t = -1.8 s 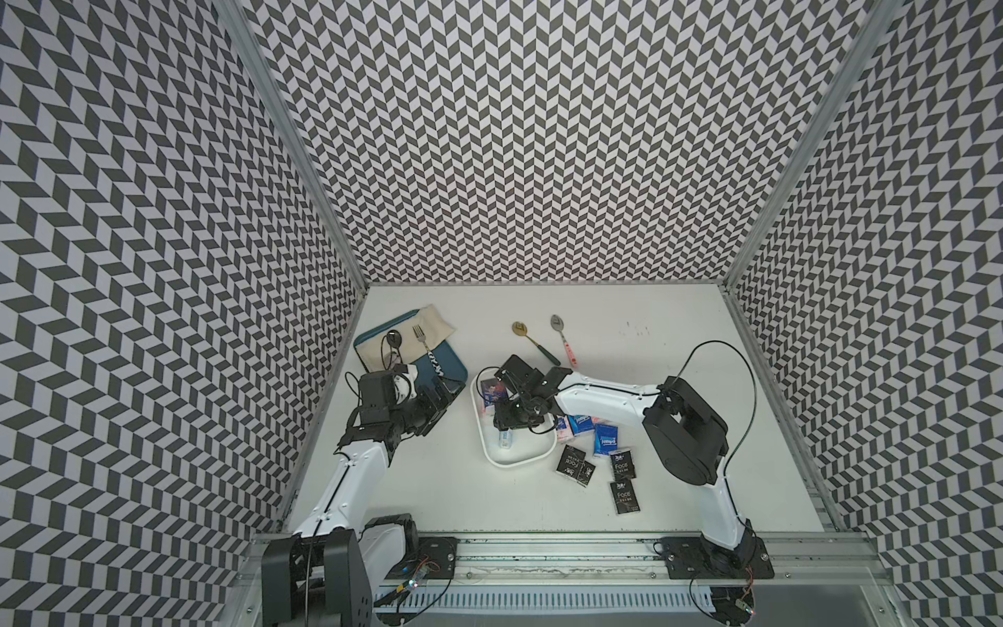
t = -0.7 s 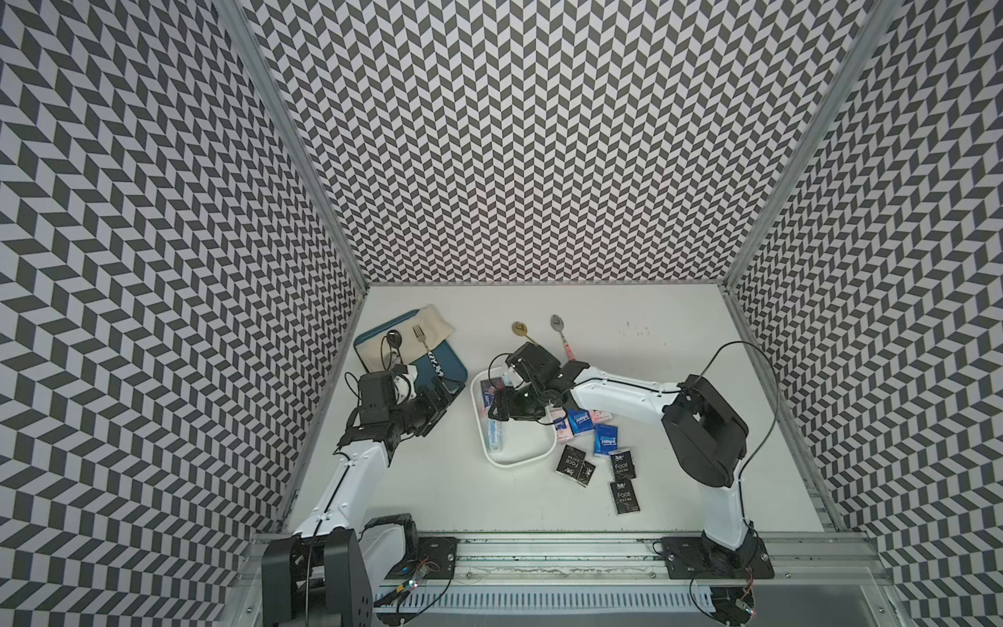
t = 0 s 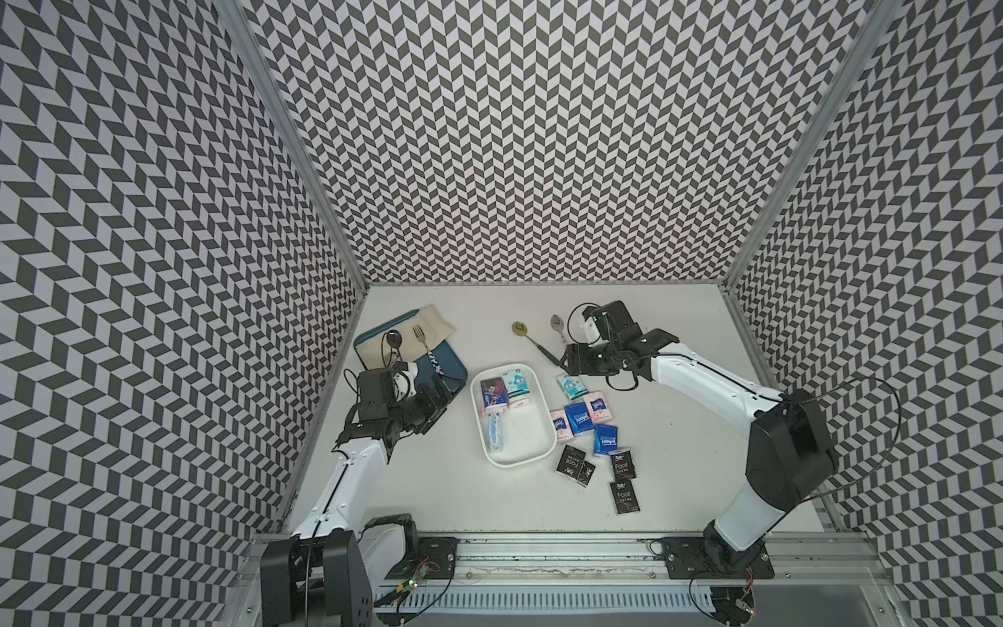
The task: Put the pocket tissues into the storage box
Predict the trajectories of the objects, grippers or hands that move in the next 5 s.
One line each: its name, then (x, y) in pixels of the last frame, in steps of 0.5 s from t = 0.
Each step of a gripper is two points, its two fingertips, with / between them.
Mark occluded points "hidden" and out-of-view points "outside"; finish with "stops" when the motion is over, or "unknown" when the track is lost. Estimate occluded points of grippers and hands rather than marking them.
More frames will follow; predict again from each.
teal tissue pack: (572, 386) (572, 386) (572, 386) (575, 384) (562, 395) (528, 424) (520, 429) (506, 433) (510, 431) stops
robot's right gripper: (560, 364)/(583, 364) (563, 372)/(592, 360) (559, 383)/(584, 372) (566, 386)/(576, 382) (560, 367)/(568, 366) (512, 416)/(519, 416) (506, 427)/(513, 427) (495, 420)/(513, 423) (508, 417)/(514, 418) (513, 416)/(525, 418) (504, 415)/(520, 417)

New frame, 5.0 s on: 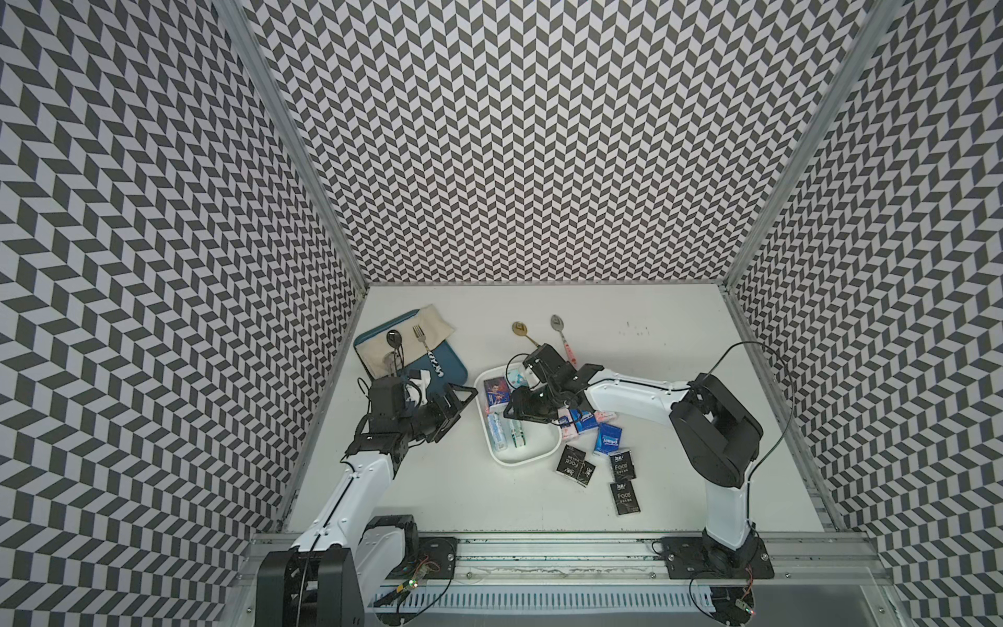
pink tissue pack: (602, 408) (602, 408) (602, 408) (602, 408) (602, 408) (603, 405) (590, 393) (538, 410) (522, 416) stops
robot's right gripper: (504, 415)/(520, 417) (500, 411)/(517, 413) (554, 389)/(576, 389) (591, 397)/(617, 393) (591, 406)/(616, 400) (595, 407)/(607, 404) (583, 387)/(590, 386) (523, 412)/(529, 411) (514, 416)/(521, 415) (507, 419)/(522, 416) (504, 411)/(521, 408)

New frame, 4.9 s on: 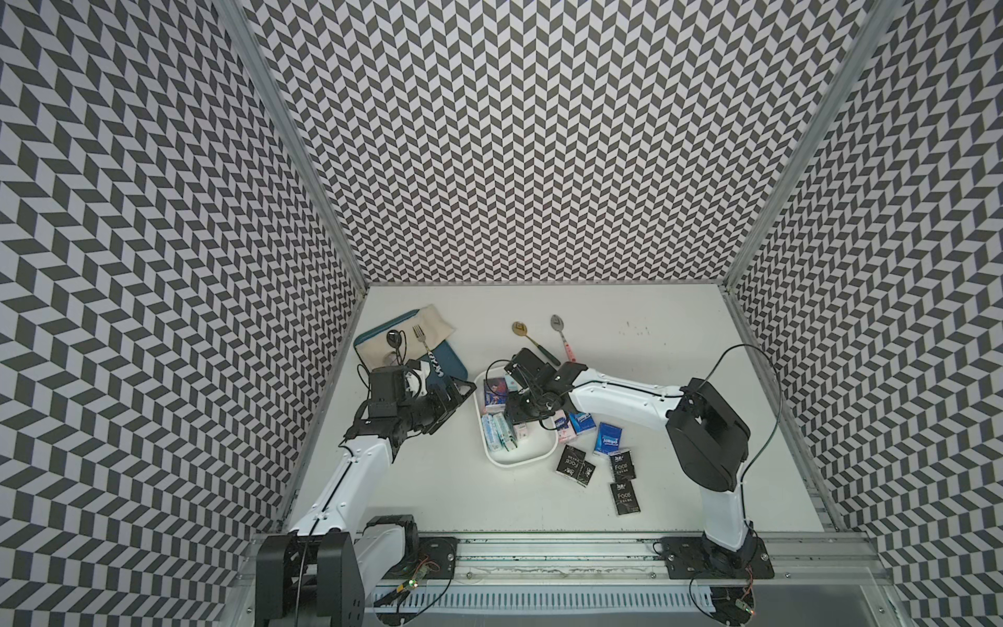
blue tissue pack: (580, 417) (580, 417) (580, 417) (580, 417) (578, 415) (584, 401) (579, 385) (558, 398) (538, 410) (528, 416) (530, 417)
robot's right gripper: (505, 416)/(521, 413) (513, 386)/(534, 383) (574, 386)/(594, 384) (576, 416)/(599, 412) (570, 416)/(591, 412) (578, 409)/(585, 408) (571, 381)/(578, 381) (532, 412)/(540, 410) (527, 409)/(536, 406) (519, 416)/(536, 410) (518, 406)/(536, 403)

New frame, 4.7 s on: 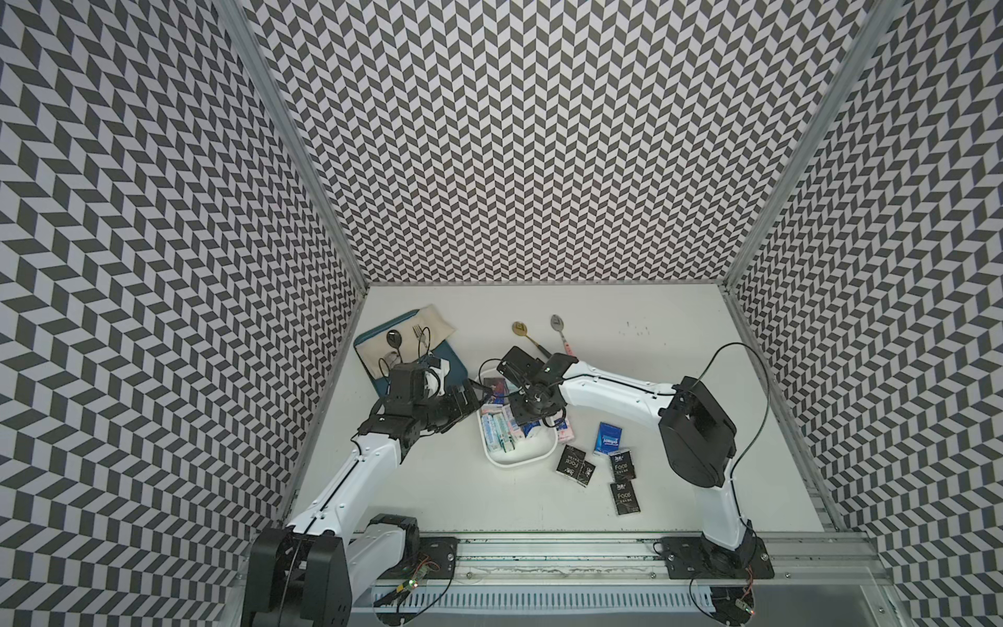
pink tissue pack: (563, 425) (563, 425) (563, 425) (563, 426) (561, 428) (563, 427) (563, 412) (550, 400) (533, 418) stops
robot's right gripper: (517, 416)/(534, 411) (520, 392)/(537, 391) (553, 403)/(571, 402) (556, 420)/(579, 417) (548, 425)/(573, 422) (550, 427)/(569, 424) (558, 410)/(573, 408) (530, 397)/(543, 394) (522, 417)/(536, 414) (516, 412)/(536, 409) (531, 380)/(556, 379)

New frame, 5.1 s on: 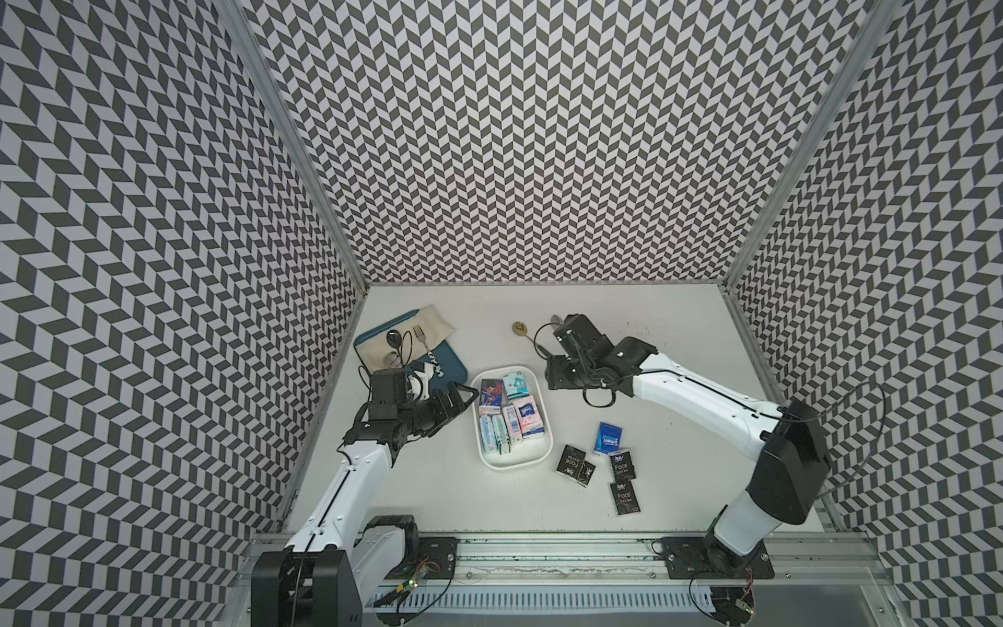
blue tissue pack: (608, 439) (608, 439) (607, 439) (605, 440) (607, 439) (572, 426) (527, 440) (502, 445) (499, 446) hidden hidden
robot's right gripper: (548, 373)/(573, 373) (597, 409)/(626, 411) (591, 422)/(618, 426) (589, 425)/(615, 429) (596, 424)/(611, 425) (566, 388)/(580, 388) (506, 419)/(520, 415) (486, 424)/(501, 420) (482, 427)/(506, 421) (493, 429)/(508, 424) (494, 462)/(507, 455)

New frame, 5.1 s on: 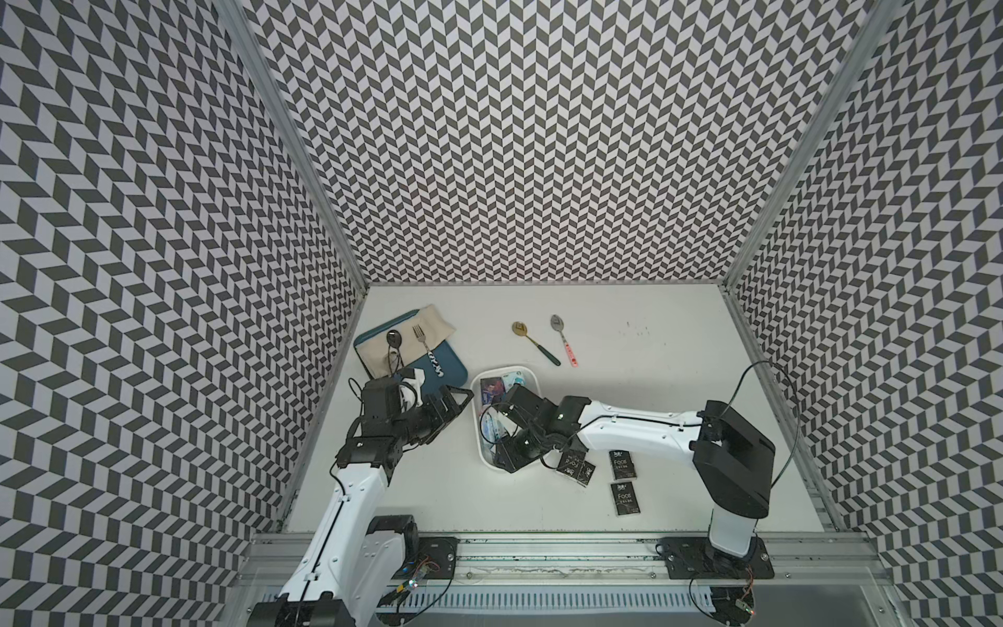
black tissue pack: (570, 461) (570, 461) (570, 462) (570, 462) (574, 473) (573, 473) (572, 473) (566, 460) (555, 440) (539, 430) (528, 439)
robot's right gripper: (496, 463)/(509, 457) (490, 453)/(506, 444) (554, 437)/(581, 436) (565, 454)/(590, 453) (573, 459)/(580, 459) (570, 451)/(593, 450) (574, 473)/(593, 475) (571, 467)/(574, 467) (565, 428)/(568, 427) (538, 424)/(540, 423) (529, 441)/(533, 437)

